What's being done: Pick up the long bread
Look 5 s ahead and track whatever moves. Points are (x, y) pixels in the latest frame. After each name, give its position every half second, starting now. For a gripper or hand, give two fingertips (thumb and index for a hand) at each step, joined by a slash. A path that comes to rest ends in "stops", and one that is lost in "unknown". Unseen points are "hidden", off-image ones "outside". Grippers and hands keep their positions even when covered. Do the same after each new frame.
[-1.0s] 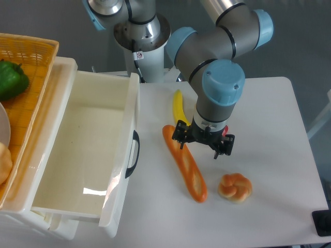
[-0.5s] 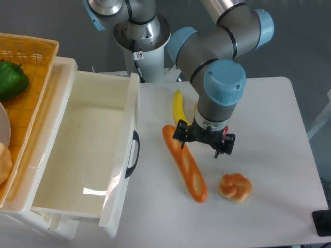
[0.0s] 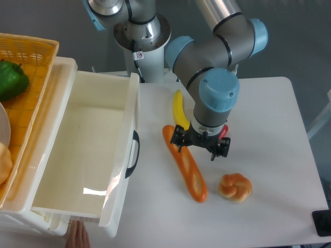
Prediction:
long bread: (185, 163) (185, 163) (185, 163) (185, 163) (185, 163) (184, 163) (185, 166) (187, 164) (185, 156) (174, 144) (170, 139)
white drawer unit: (69, 149) (66, 146) (63, 142) (60, 138) (59, 135) stops
yellow wicker basket: (22, 106) (20, 99) (19, 91) (17, 84) (16, 80) stops
green bell pepper: (11, 80) (10, 76) (8, 71) (7, 66) (6, 63) stops
white plate: (4, 126) (2, 123) (1, 118) hidden hidden hidden hidden hidden hidden hidden hidden
human hand: (64, 247)/(73, 221) (48, 236)/(65, 217) (39, 227)/(60, 211) (37, 222)/(58, 205) (43, 230)/(61, 204) outside outside outside outside outside outside
gripper: (213, 159)/(182, 151) (203, 156)/(175, 152) (200, 157)/(173, 155) (204, 163)/(177, 164) (201, 166)/(175, 167) (198, 167)/(177, 167) (188, 170)/(188, 170) (193, 171)/(193, 171) (189, 161)/(189, 161) (174, 148)/(174, 148) (173, 143)/(173, 143)

